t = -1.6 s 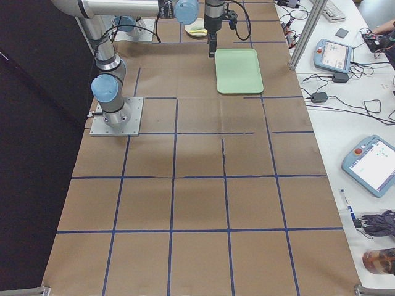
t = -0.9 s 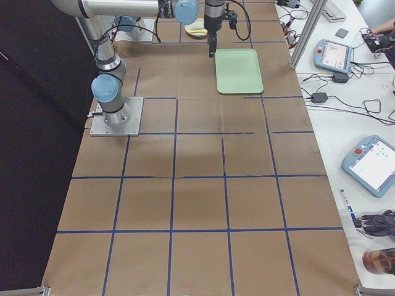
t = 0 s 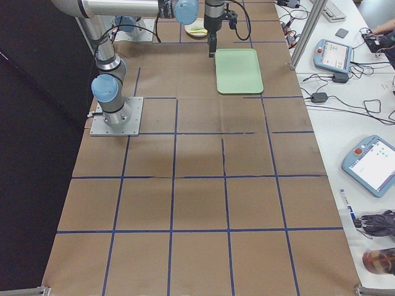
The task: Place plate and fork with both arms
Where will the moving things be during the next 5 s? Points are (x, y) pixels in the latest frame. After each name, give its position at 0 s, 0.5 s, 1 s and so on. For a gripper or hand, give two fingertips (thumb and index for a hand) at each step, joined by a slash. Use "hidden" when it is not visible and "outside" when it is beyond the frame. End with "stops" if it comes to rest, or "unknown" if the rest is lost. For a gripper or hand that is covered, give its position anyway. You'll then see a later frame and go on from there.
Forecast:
robot's left gripper: outside outside outside/(197, 2) (200, 9)/(200, 12) (201, 14)/(202, 16) (201, 17)/(201, 18) (199, 18)/(200, 19) stops

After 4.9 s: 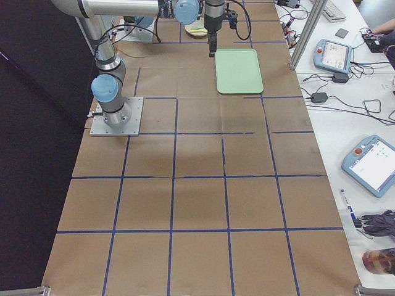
round white plate: (197, 28) (199, 26) (204, 28) (217, 36) (227, 44) (231, 53) (235, 62) (236, 64) (237, 65) stops
yellow plastic fork: (198, 31) (200, 29) (204, 31) (217, 39) (227, 48) (231, 57) (236, 66) (237, 67) (238, 69) stops
pale green spoon: (199, 28) (201, 26) (205, 28) (218, 36) (228, 44) (233, 53) (237, 62) (238, 64) (239, 65) stops
robot's left gripper: (198, 19)/(198, 19) (198, 18)/(199, 18) (203, 17)/(203, 18) (212, 24)/(212, 24) (223, 38)/(223, 39) (228, 50)/(228, 50) (232, 52)/(233, 52) (235, 55)/(236, 55) (235, 52)/(236, 53) (225, 25)/(226, 31) (203, 2)/(203, 8)

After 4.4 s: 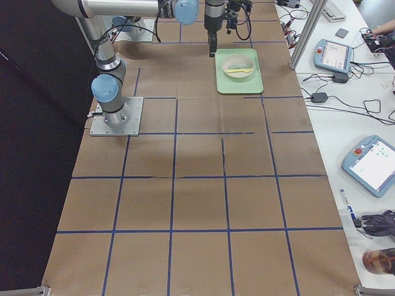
robot's left gripper: (228, 30)/(229, 35) (206, 4)/(206, 11) outside/(197, 1) outside stops
robot's right gripper: (211, 44)/(212, 57) (211, 44)/(212, 57) (212, 44)/(213, 56) (222, 45)/(223, 57) (241, 38)/(243, 49) (245, 42)/(248, 52) (243, 52)/(245, 61) (241, 59)/(243, 68) (240, 63)/(242, 68) (239, 65)/(240, 69) (238, 67)/(239, 71)

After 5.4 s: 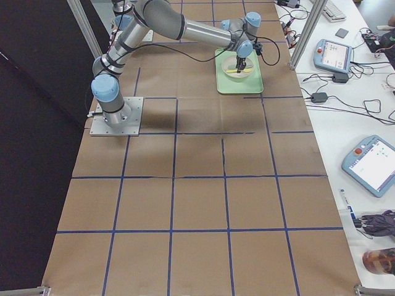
yellow plastic fork: (239, 70) (239, 70) (239, 69) (239, 67) (239, 64) (241, 67) (241, 73) (240, 79) (239, 85) stops
person's hand: (383, 29)/(377, 27) (380, 35)/(374, 33) (378, 40)/(371, 36) stops
robot's right gripper: (237, 68)/(238, 73) (237, 69)/(238, 74) (237, 71)/(237, 74) (237, 70)/(238, 72) (237, 64)/(238, 66) (238, 63)/(238, 65) (239, 77)/(239, 79) (236, 84)/(236, 86) (237, 85)/(237, 87) (240, 75)/(241, 85) (238, 58)/(240, 69)

